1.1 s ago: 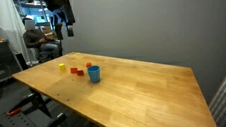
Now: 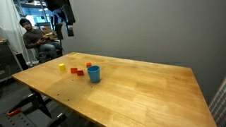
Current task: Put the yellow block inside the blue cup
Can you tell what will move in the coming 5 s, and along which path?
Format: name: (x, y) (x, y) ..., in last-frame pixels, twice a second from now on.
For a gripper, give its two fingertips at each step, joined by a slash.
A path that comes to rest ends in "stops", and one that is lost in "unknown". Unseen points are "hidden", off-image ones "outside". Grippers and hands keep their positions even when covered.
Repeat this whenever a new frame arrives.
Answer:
yellow block: (62, 67) (62, 67) (62, 67) (62, 67) (62, 67) (62, 67) (62, 67) (62, 67) (62, 67) (62, 67) (68, 66)
gripper: (71, 36)/(62, 39) (71, 36)/(62, 39) (76, 38)/(68, 40) (82, 49)/(74, 49) (82, 56)/(75, 56) (76, 62)/(69, 61) (72, 68)/(66, 66) (69, 69)/(64, 67) (67, 70)/(62, 68) (64, 70)/(62, 69) (68, 66)/(67, 65)

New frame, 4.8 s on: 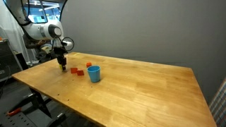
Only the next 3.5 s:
yellow block: (63, 67) (76, 63) (90, 59) (95, 61) hidden hidden hidden hidden
gripper: (64, 70)/(62, 69) (79, 59)/(78, 58) (94, 58)/(94, 57) (95, 66)/(96, 64) (93, 67)/(95, 64) (86, 64)/(87, 62) (71, 52)/(68, 54) (70, 33)/(62, 36)

